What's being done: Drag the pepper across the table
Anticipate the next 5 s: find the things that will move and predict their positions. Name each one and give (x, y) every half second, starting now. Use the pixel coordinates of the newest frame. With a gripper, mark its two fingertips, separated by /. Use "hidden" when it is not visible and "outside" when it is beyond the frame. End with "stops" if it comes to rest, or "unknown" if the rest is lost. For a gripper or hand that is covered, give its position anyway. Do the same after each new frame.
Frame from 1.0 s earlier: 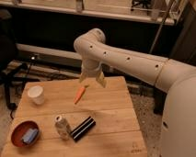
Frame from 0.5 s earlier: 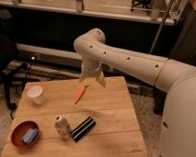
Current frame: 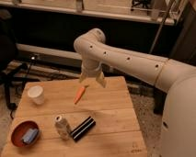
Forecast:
robot's right gripper: (101, 86)/(79, 82) (101, 86)/(79, 82) (101, 86)/(78, 82) (96, 83)/(74, 80) (94, 81)/(73, 80) (89, 85)/(69, 85) (88, 89)/(69, 88) (87, 91)/(68, 90) (87, 92)/(69, 90) (89, 92)/(71, 91) (88, 93)/(71, 91)

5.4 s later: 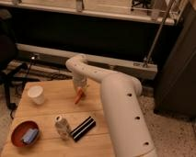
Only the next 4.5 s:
orange toy carrot: (80, 94) (80, 95) (84, 94) (89, 96) (94, 97) (99, 98) (102, 100) (105, 101) (108, 103) (111, 105)
robot's right gripper: (83, 93)/(75, 92) (80, 93)/(79, 93) (83, 92)/(82, 92) (88, 93)/(87, 93) (94, 95)/(93, 95) (99, 97)/(98, 97) (102, 97)/(101, 97) (104, 99)/(103, 99) (107, 101)/(106, 101) (111, 103)/(110, 103)

